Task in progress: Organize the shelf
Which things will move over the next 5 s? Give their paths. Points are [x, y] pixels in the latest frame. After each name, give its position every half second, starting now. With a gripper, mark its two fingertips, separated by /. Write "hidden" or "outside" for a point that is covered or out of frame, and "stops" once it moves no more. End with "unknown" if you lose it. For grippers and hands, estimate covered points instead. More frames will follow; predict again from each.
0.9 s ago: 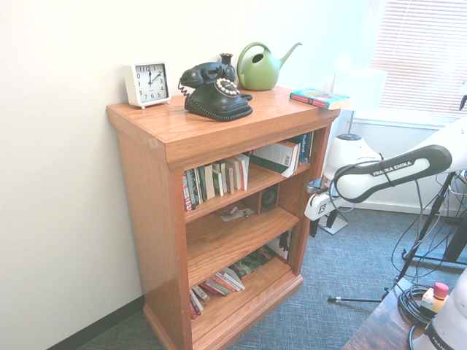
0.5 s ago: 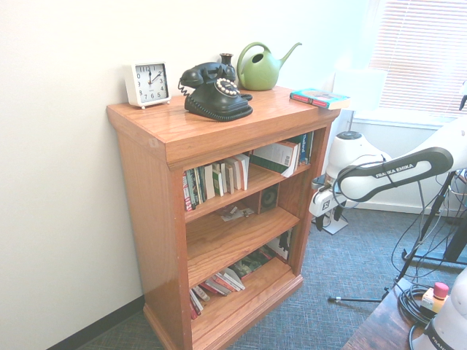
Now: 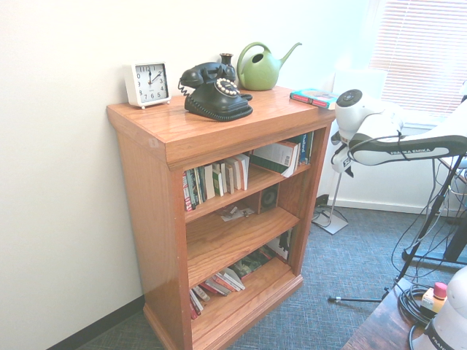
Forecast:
robot gripper: [352, 176]/[363, 165] [358, 139]/[366, 120] [352, 120]/[358, 97] [345, 116]/[349, 93] [339, 115]/[343, 91] [337, 115]/[340, 92] [334, 114]/[338, 90] [335, 112]/[339, 90] [334, 112]/[337, 96] [334, 108]/[335, 100] [336, 103]/[338, 96]

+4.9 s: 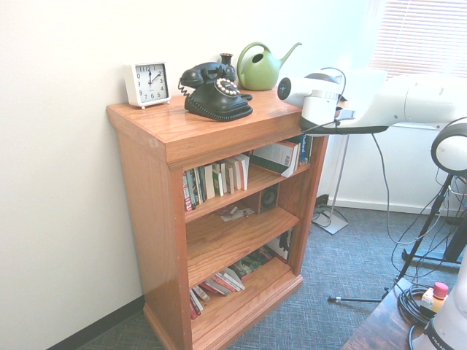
teal and red book: hidden [332, 85] [325, 122] [316, 155] [298, 172] [279, 179] [268, 178] [263, 175] [259, 172] [257, 171] [256, 170]
robot gripper: [335, 105]/[336, 98] [339, 93]/[343, 87] [330, 129]/[336, 124] [319, 161]/[325, 156] [301, 176]/[308, 171] [282, 180]/[289, 175] [272, 179]/[279, 175] [266, 176]/[272, 172] [260, 172]/[267, 168] [257, 173]/[267, 167] [255, 173]/[268, 166]

